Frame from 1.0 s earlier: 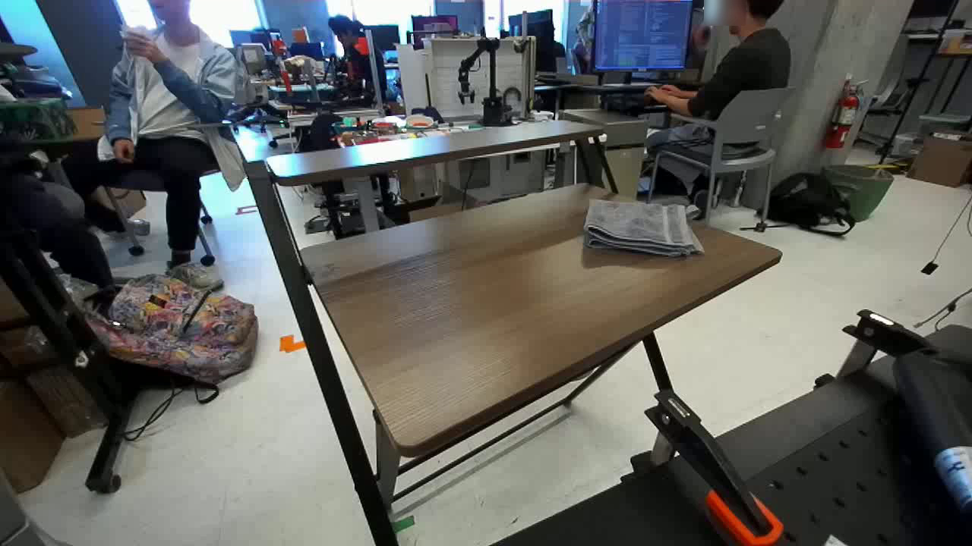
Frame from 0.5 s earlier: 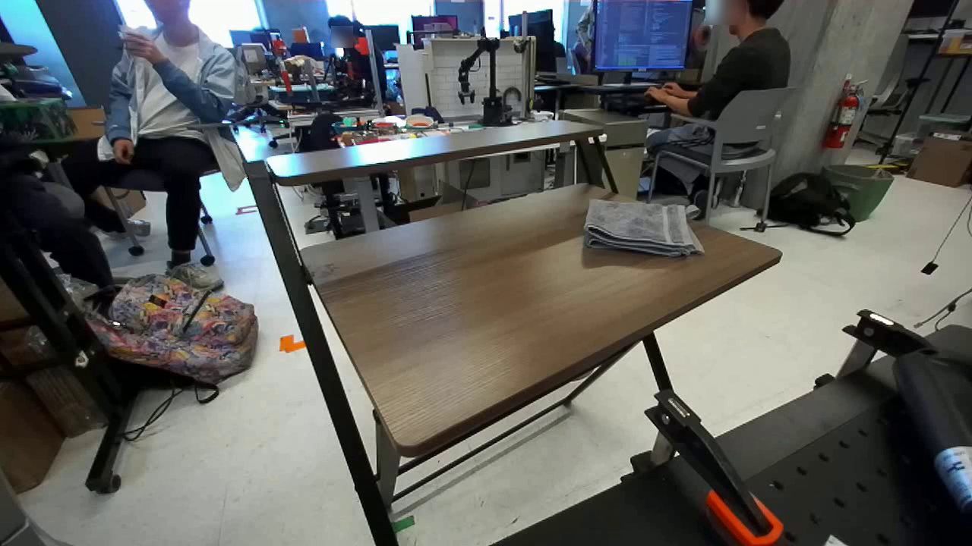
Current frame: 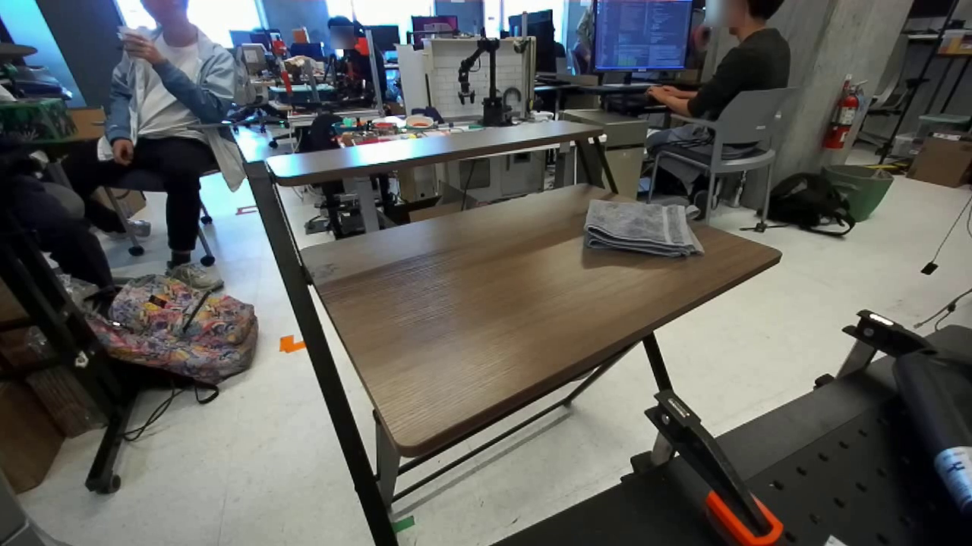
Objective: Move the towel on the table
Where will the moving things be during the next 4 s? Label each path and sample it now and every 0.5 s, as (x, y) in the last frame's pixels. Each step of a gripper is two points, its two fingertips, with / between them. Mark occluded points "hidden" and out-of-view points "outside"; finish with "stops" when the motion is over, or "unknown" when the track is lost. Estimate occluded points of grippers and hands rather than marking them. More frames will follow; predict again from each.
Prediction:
gray folded towel: (642, 228) (642, 228) (642, 228) (642, 228) (642, 228) (642, 228) (642, 228) (639, 229) (600, 236)
gripper: outside outside (710, 117)/(641, 111) (713, 136)/(647, 137) (683, 159)/(631, 151) (662, 205)/(619, 194) (663, 216)/(625, 205) (653, 235)/(617, 224) (621, 242)/(582, 232)

